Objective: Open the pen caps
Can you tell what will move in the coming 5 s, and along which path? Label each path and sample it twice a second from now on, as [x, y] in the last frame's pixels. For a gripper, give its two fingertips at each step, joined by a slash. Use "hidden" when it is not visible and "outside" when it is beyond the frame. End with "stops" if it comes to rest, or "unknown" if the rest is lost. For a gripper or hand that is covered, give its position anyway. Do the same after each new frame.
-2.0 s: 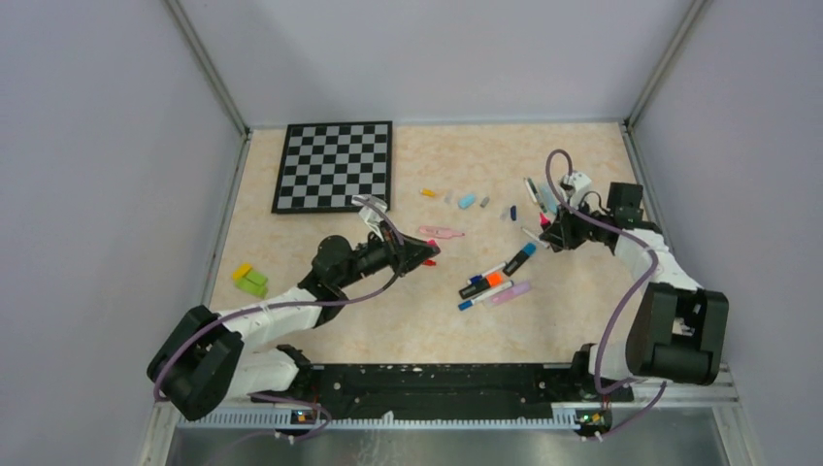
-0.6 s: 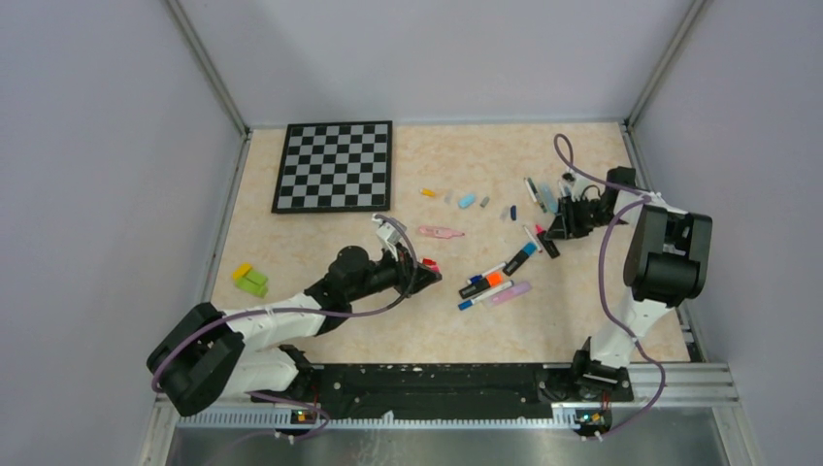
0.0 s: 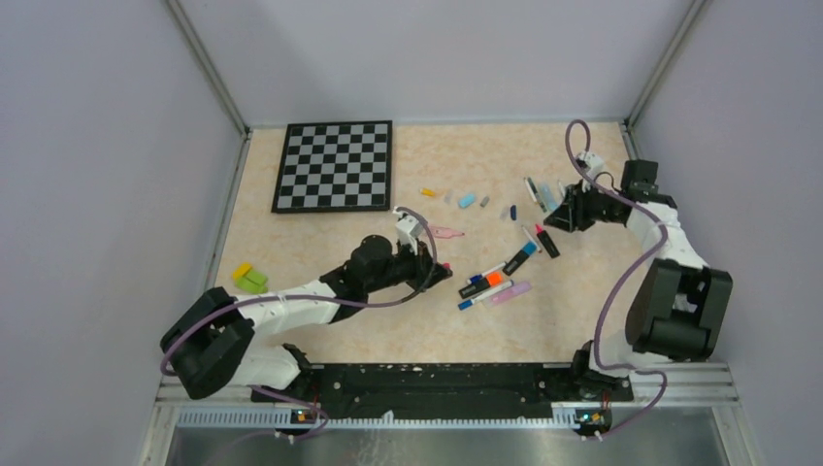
robot's left gripper: [449, 271]/[450, 272] [455, 258]/[457, 259] [447, 256]/[451, 258] [441, 254]/[452, 258] [423, 234]/[449, 247] [410, 239]/[439, 256] [439, 255]/[461, 272] [466, 258]/[481, 271] [493, 256]/[510, 273] [516, 245]/[529, 260] [523, 250]/[532, 259]
robot's right gripper: [545, 221]/[550, 218] [539, 236]/[544, 232] [541, 233]/[546, 228] [541, 233]/[547, 228] [540, 233]/[545, 228] [539, 234]/[544, 229] [538, 236]/[543, 230] [538, 237]/[543, 232] [541, 236]/[546, 231] [544, 236]/[549, 231] [557, 228]/[564, 225]

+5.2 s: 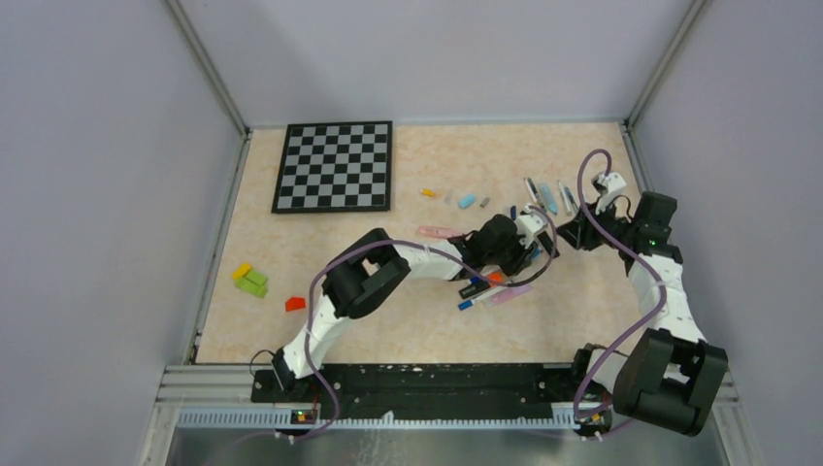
black highlighter with blue tip: [517, 260] hidden hidden [513, 252] [509, 251] [507, 243] [506, 235] [502, 236] [496, 243] [490, 250] [486, 258]
blue highlighter cap: [529, 248] hidden hidden [522, 241] [517, 240] [513, 230] [508, 221] [502, 220] [493, 228] [484, 235] [478, 243]
robot's left gripper: [522, 254]/[530, 263] [519, 254]/[526, 263] [521, 256]/[526, 263] [523, 246]/[529, 252] [495, 244]/[502, 248] [492, 227]/[499, 226] [503, 228]/[511, 228] [500, 226]/[508, 226] [482, 229]/[512, 231] [460, 233]/[474, 250] [476, 248]/[482, 269]
robot's right gripper: [557, 228]/[564, 225] [557, 228]/[565, 225] [557, 227]/[564, 224] [555, 226]/[562, 223] [537, 235]/[542, 230] [506, 248]/[510, 240] [495, 251]/[500, 246] [497, 249]/[498, 249] [495, 248]/[496, 247] [492, 266]/[492, 264] [485, 281]/[485, 280]

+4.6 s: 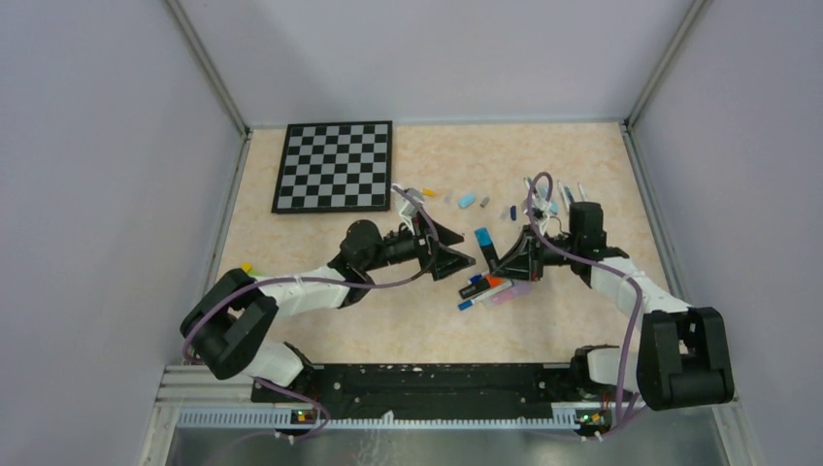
black highlighter with blue tip: [489, 252] [485, 260] [483, 267] [486, 272] [488, 275] [489, 267] [517, 253] [558, 238] [565, 237] [561, 237] [557, 241]
blue highlighter cap: [482, 237] [477, 245] [475, 250] [479, 254] [469, 228] [435, 176] [410, 190] [414, 236] [417, 254] [420, 260] [430, 265]
robot's left gripper: [464, 238]/[474, 258] [477, 249]/[484, 269] [482, 252]/[483, 253] [490, 262]/[490, 264] [484, 250]/[484, 252] [415, 127]/[417, 129] [418, 193]/[420, 195] [426, 239]/[427, 240] [423, 254]/[424, 256] [427, 260]/[428, 261] [435, 268]/[436, 270]
robot's right gripper: [489, 272]/[489, 271] [485, 282]/[484, 281] [482, 287]/[482, 285] [482, 282]/[479, 275] [478, 271]/[478, 270] [476, 282]/[475, 281] [509, 247]/[509, 246] [561, 235]/[563, 235] [565, 232]/[566, 232] [554, 236]/[559, 236] [554, 233]/[560, 232]

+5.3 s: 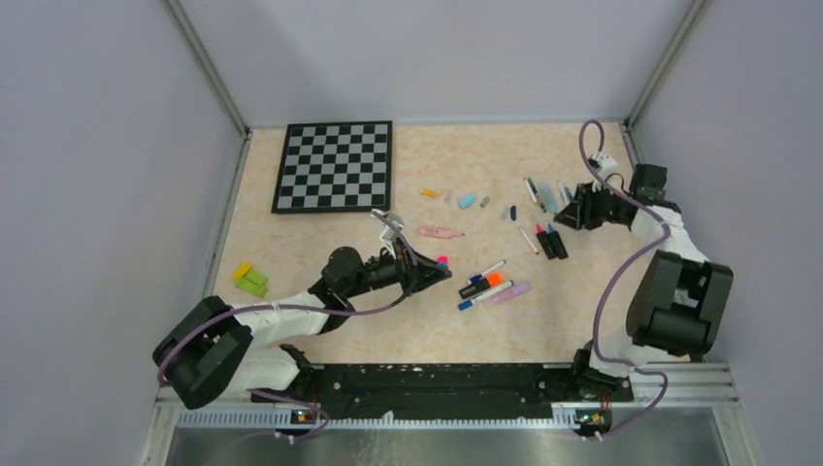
robot's left gripper: [450, 269]/[451, 271] [474, 260]/[476, 262] [472, 251]/[475, 252] [460, 254]/[464, 256] [453, 252]/[462, 257] [449, 243]/[461, 249] [416, 241]/[446, 256] [419, 252]/[447, 270] [460, 262]/[482, 281] [469, 283]/[479, 294] [471, 284]/[479, 294]

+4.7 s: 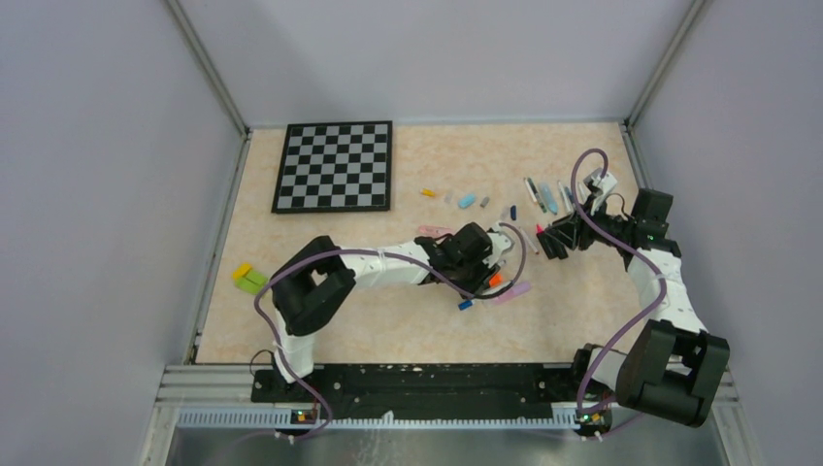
black highlighter with orange tip: [478, 286] [478, 286] [478, 286] [478, 285] [489, 260] [488, 237] [493, 229] [496, 229] [493, 230] [488, 242] [485, 261]
orange highlighter cap: [495, 278] [495, 278] [494, 278] [492, 275] [500, 247] [492, 221] [493, 213] [494, 213] [488, 213] [481, 226] [476, 247]
robot's left gripper: [470, 283]/[479, 293] [470, 284]/[478, 294] [470, 285]/[477, 293] [470, 287]/[474, 292] [486, 269]/[490, 273] [486, 241]/[491, 241] [491, 237]/[497, 236] [494, 237]/[500, 236] [484, 238]/[503, 237] [452, 234]/[475, 255] [470, 246]/[481, 268]
robot's right gripper: [546, 228]/[552, 224] [546, 228]/[552, 224] [546, 228]/[552, 224] [545, 230]/[551, 225] [537, 236]/[541, 231] [506, 252]/[509, 245] [492, 256]/[495, 250] [492, 247]/[494, 245] [493, 246]/[494, 246] [492, 258]/[492, 257] [489, 275]/[489, 274]

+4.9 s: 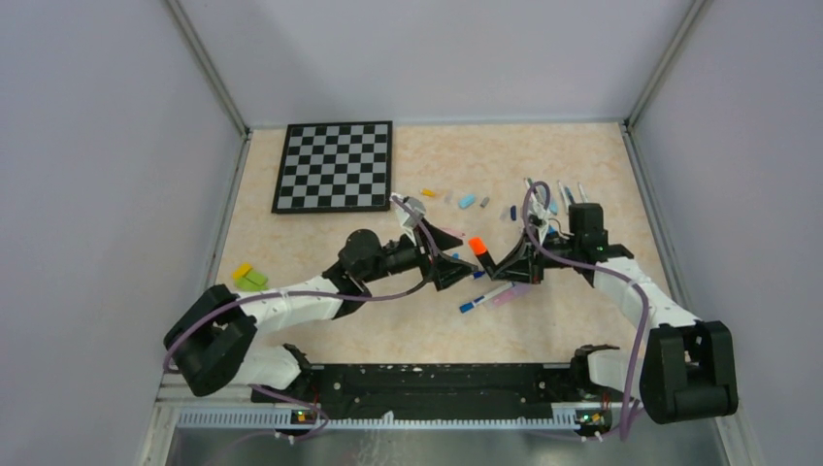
black highlighter with orange tip: [486, 260] [482, 265] [482, 266] [490, 273] [488, 270] [483, 270] [496, 269] [534, 241] [557, 230] [564, 231] [568, 233]
orange highlighter cap: [477, 246] [472, 252] [473, 251] [481, 256] [480, 252] [455, 226] [432, 197] [457, 223] hidden hidden hidden
robot's left gripper: [464, 243]/[477, 266] [481, 253]/[485, 265] [481, 254]/[481, 255] [489, 261]/[490, 263] [490, 256]/[491, 258] [474, 242]/[475, 244] [416, 170]/[417, 172] [453, 219]/[454, 220] [492, 244]/[494, 246] [473, 256]/[476, 258] [466, 251]/[475, 258]
robot's right gripper: [490, 274]/[490, 272] [487, 280]/[487, 279] [486, 281]/[485, 280] [485, 281]/[482, 272] [482, 275]/[482, 274] [472, 264]/[472, 263] [474, 286]/[474, 285] [520, 243]/[521, 241] [554, 230]/[556, 230] [557, 230]/[559, 230] [562, 234]/[563, 234]

